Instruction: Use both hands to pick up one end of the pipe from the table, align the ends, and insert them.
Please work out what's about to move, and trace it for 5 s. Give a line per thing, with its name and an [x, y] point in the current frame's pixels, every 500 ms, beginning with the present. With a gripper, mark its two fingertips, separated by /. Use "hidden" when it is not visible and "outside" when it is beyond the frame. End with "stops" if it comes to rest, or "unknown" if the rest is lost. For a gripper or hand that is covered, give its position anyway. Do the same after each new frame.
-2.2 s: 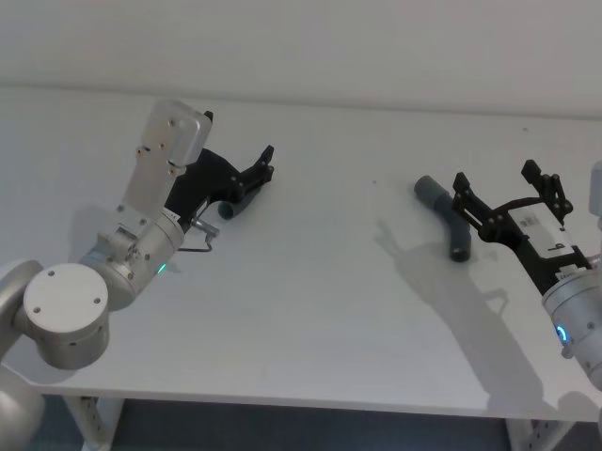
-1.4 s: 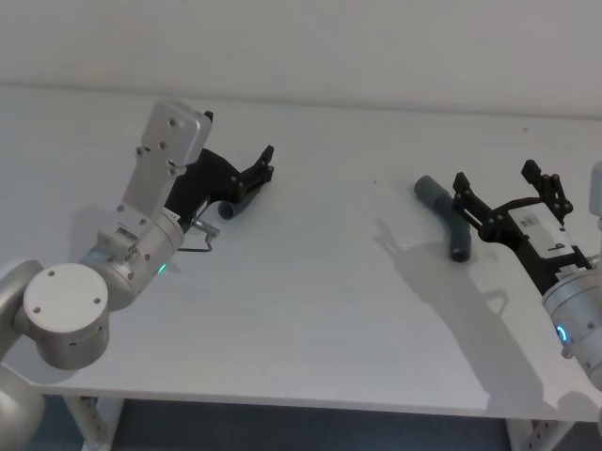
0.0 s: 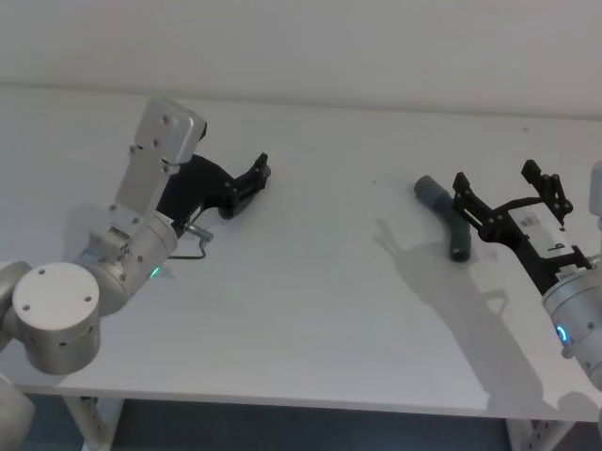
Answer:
robot's left gripper: [206, 125]/[264, 158] [189, 140]/[246, 168] [181, 147]/[236, 168] [188, 158]/[242, 177] [201, 157]/[253, 177] [217, 161]/[267, 181] [226, 161]/[275, 181] [240, 170]/[282, 189] [253, 178]/[277, 189] [256, 181]/[275, 189] [257, 182]/[275, 190]
robot's right gripper: [460, 175]/[526, 162] [460, 175]/[526, 162] [460, 175]/[525, 162] [460, 175]/[526, 162] [460, 175]/[526, 162] [460, 175]/[526, 162] [460, 175]/[526, 162] [460, 175]/[526, 162] [460, 175]/[525, 162] [452, 174]/[517, 158] [433, 189]/[493, 167]

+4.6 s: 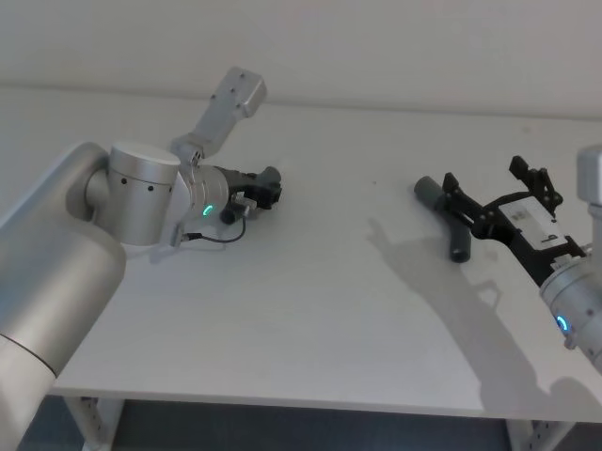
gray hose with white connector: [255, 191] [255, 191] [255, 191] [255, 191] [255, 191] [256, 192] [256, 193] [256, 193] [256, 193] [256, 193] [255, 166]
gray hose with wide cuff: [448, 215] [448, 215] [448, 215] [448, 215] [448, 215] [448, 215] [448, 215] [448, 216] [446, 217] [445, 216] [450, 198]
robot's left gripper: [257, 181]/[275, 190] [257, 182]/[276, 190] [257, 182]/[276, 191] [257, 182]/[276, 191] [257, 182]/[276, 191] [257, 183]/[276, 191] [257, 183]/[276, 191] [257, 183]/[276, 191] [257, 183]/[276, 191] [257, 181]/[276, 189] [257, 153]/[276, 162]
robot's right gripper: [448, 176]/[512, 158] [431, 193]/[490, 172] [424, 209]/[479, 190] [421, 211]/[474, 194] [421, 218]/[474, 202] [425, 219]/[465, 208] [428, 219]/[461, 210] [430, 219]/[458, 211] [433, 219]/[456, 213] [437, 218]/[455, 213] [441, 197]/[456, 193]

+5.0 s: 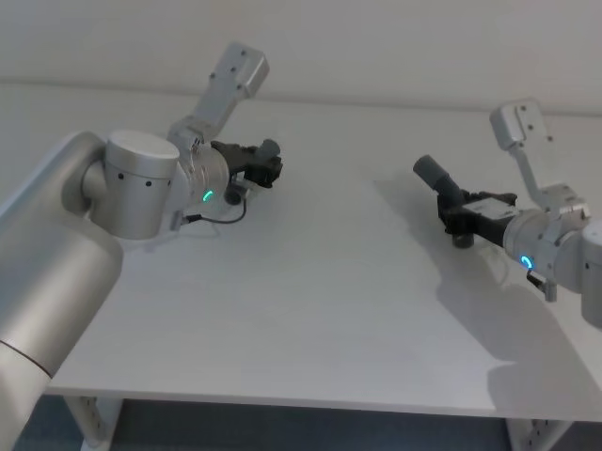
gray hose with white connector: [255, 166] [262, 150] [272, 161] [281, 173] [290, 189] [298, 201] [306, 209] [312, 216] [321, 225] [330, 234] [329, 237]
gray hose with wide cuff: [450, 198] [452, 174] [451, 174] [446, 187] [439, 214] [437, 227] [437, 233] [440, 233] [444, 231] [446, 228] [443, 234]
robot's left gripper: [257, 153]/[276, 162] [265, 136]/[284, 147] [279, 144]/[296, 157] [294, 161]/[307, 178] [308, 178]/[318, 197] [318, 192]/[326, 212] [329, 201]/[336, 222] [335, 207]/[341, 228] [342, 214]/[348, 235] [349, 221]/[354, 241] [348, 222]/[353, 243]
robot's right gripper: [441, 197]/[456, 193] [444, 173]/[459, 167] [441, 172]/[455, 163] [436, 190]/[447, 177] [432, 224]/[440, 207] [432, 238]/[439, 221] [432, 243]/[438, 225] [434, 243]/[440, 225] [437, 238]/[444, 221] [438, 235]/[445, 217] [439, 245]/[445, 226]

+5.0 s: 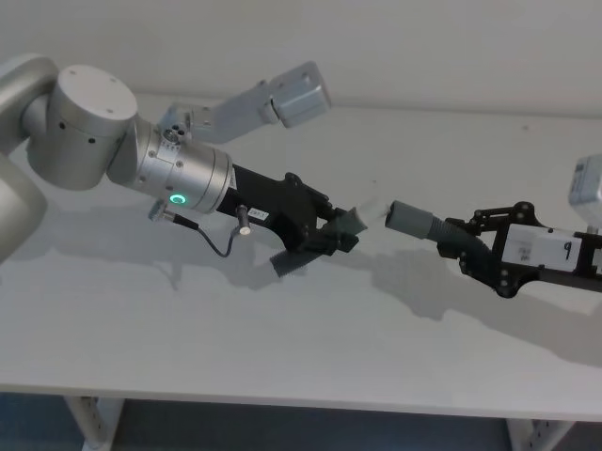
gray hose with white connector: [329, 237] [325, 244] [316, 249] [310, 253] [309, 257] [313, 258] [315, 258] [318, 258] [319, 257] stops
robot's left gripper: [348, 222]/[353, 243] [345, 230]/[350, 251] [337, 238]/[341, 260] [328, 239]/[331, 261] [329, 247]/[331, 268] [332, 251]/[333, 272] [334, 251]/[336, 272] [337, 251]/[339, 272] [338, 250]/[340, 271] [338, 251]/[340, 271] [344, 251]/[345, 271]

